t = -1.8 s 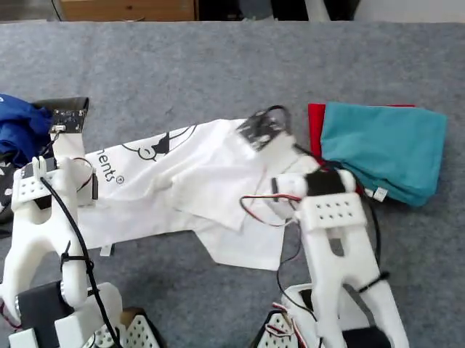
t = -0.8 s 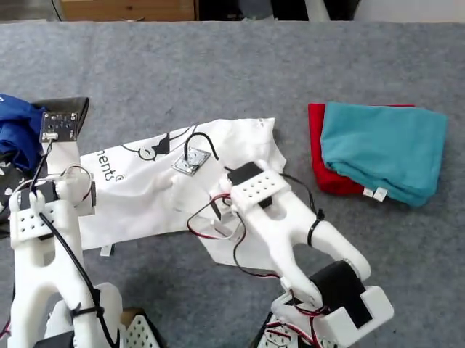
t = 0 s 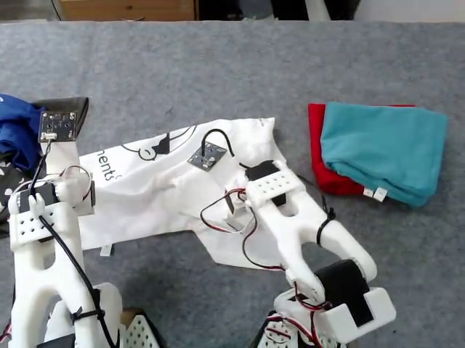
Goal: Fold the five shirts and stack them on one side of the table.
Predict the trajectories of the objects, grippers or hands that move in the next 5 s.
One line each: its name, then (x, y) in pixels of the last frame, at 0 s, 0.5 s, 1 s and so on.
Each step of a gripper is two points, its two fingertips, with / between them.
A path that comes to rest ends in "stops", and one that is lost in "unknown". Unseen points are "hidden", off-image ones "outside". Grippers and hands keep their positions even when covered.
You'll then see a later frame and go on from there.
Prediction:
white printed T-shirt: (180, 189) (180, 189) (182, 191) (179, 193) (179, 193) (179, 193) (179, 193) (179, 194) (180, 196) stops
left gripper: (90, 217)/(77, 216) (91, 219)/(78, 217) (93, 225)/(81, 223) (86, 231)/(74, 231) (90, 235)/(80, 234) (90, 235)/(80, 234) (90, 235)/(80, 234) (90, 235)/(80, 234) (90, 235)/(80, 234) (91, 240)/(80, 238) (78, 234)/(66, 232)
right gripper: (238, 218)/(245, 211) (245, 215)/(251, 208) (302, 215)/(308, 208) (294, 233)/(302, 225) (282, 242)/(292, 230) (268, 254)/(280, 239) (264, 255)/(273, 244) (272, 252)/(278, 244) (282, 254)/(288, 246) (287, 256)/(292, 249) (288, 244)/(295, 235)

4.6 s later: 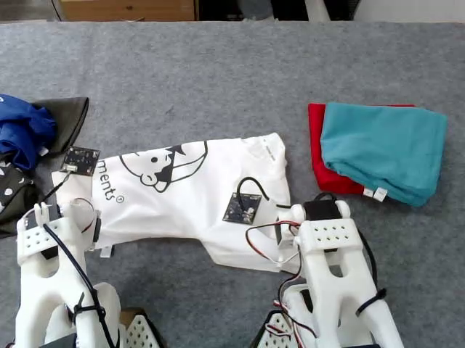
left gripper: (92, 241)/(80, 239) (75, 233)/(62, 231) (82, 194)/(69, 193) (88, 175)/(76, 176) (84, 167)/(72, 170) (79, 169)/(68, 171) (75, 172)/(66, 173) (58, 151)/(47, 153) (93, 216)/(81, 216) (79, 215)/(69, 215) (65, 214)/(56, 214)
right gripper: (287, 256)/(293, 249) (288, 241)/(295, 231) (277, 189)/(287, 180) (269, 157)/(279, 150) (268, 138)/(277, 132) (262, 140)/(271, 134) (260, 136)/(269, 130) (263, 126)/(272, 120) (264, 138)/(272, 133) (264, 136)/(272, 130) (264, 134)/(272, 128)

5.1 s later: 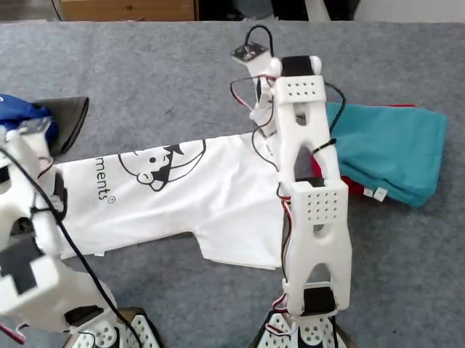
white printed T-shirt: (175, 196) (175, 195) (176, 194) (176, 194) (176, 194) (176, 194) (176, 194) (176, 193) (171, 188) (167, 185) (167, 185)
left gripper: (62, 214)/(53, 214) (64, 192)/(53, 192) (65, 170)/(53, 171) (64, 158)/(51, 160) (58, 184)/(44, 186) (62, 191)/(48, 194) stops
right gripper: (264, 133)/(272, 128) (266, 131)/(275, 125) (268, 128)/(278, 122) (271, 138)/(281, 131) (271, 201)/(280, 188) (247, 265)/(254, 242) (246, 264)/(251, 241) (246, 250)/(250, 241) (251, 207)/(255, 199) (233, 161)/(237, 153) (229, 149)/(233, 140)

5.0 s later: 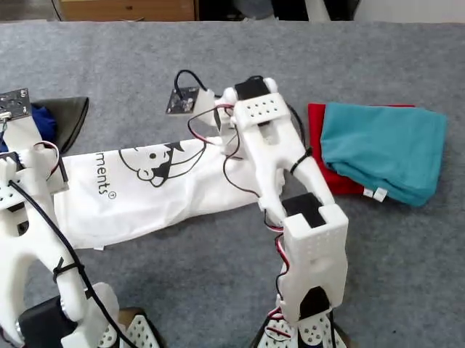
white printed T-shirt: (167, 185) (167, 185) (167, 185) (167, 185) (167, 185) (166, 185) (166, 185) (166, 185) (166, 184) (177, 181) (199, 177)
left gripper: (65, 192)/(51, 194) (65, 193)/(51, 195) (66, 196)/(51, 198) (69, 200)/(52, 203) (71, 206)/(50, 210) (74, 212)/(48, 217) (67, 214)/(48, 218) (69, 215)/(51, 219) (66, 207)/(56, 210) (93, 177)/(86, 178) (163, 166)/(157, 165)
right gripper: (229, 149)/(233, 140) (222, 159)/(229, 143) (201, 183)/(209, 170) (192, 183)/(200, 172) (201, 178)/(209, 167) (210, 173)/(218, 161) (213, 172)/(222, 161) (221, 177)/(230, 166) (228, 178)/(237, 167) (276, 160)/(286, 148) (333, 158)/(346, 146)

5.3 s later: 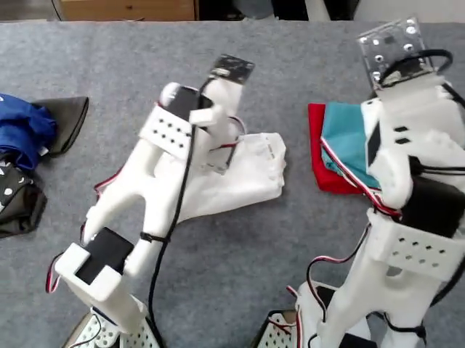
white printed T-shirt: (212, 176) (222, 175) (222, 175) (222, 175) (222, 175) (223, 175) (224, 175) (224, 175) (224, 175) (232, 176) (230, 177)
left gripper: (218, 169)/(211, 166) (254, 168)/(246, 165) (225, 143)/(215, 140) (196, 117)/(184, 115) (166, 101)/(151, 100) (131, 123)/(116, 123) (96, 145)/(81, 146) (138, 159)/(125, 160) (168, 172)/(155, 172) (177, 166)/(163, 170) (174, 161)/(161, 164)
right gripper: (371, 163)/(385, 152) (378, 167)/(392, 156) (363, 165)/(377, 155) (347, 164)/(362, 153) (329, 161)/(343, 151) (297, 153)/(310, 145) (265, 145)/(277, 138) (270, 137)/(281, 130) (270, 166)/(281, 158) (289, 199)/(299, 191) (283, 200)/(292, 192)

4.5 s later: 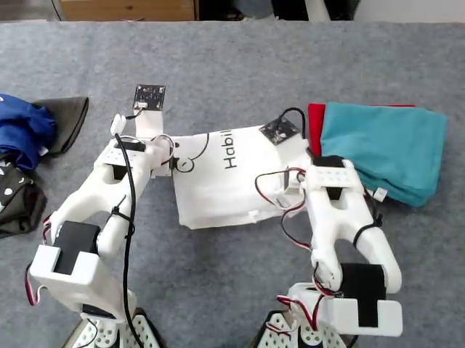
white printed T-shirt: (232, 176) (230, 177) (229, 177) (229, 176) (229, 175) (229, 175) (228, 174) (246, 162) (296, 137) (353, 138) (379, 148)
left gripper: (177, 166)/(163, 170) (174, 161)/(161, 164) (175, 159)/(163, 161) (172, 157)/(161, 158) (158, 164)/(146, 165) (150, 181)/(138, 182) stops
right gripper: (289, 199)/(299, 191) (283, 200)/(292, 192) (279, 202)/(288, 194) (282, 203)/(293, 195) (276, 206)/(293, 199) (252, 204)/(277, 199) (247, 198)/(267, 193) (267, 183)/(277, 181) (309, 155)/(318, 154) (370, 147)/(379, 149) (403, 153)/(412, 157)

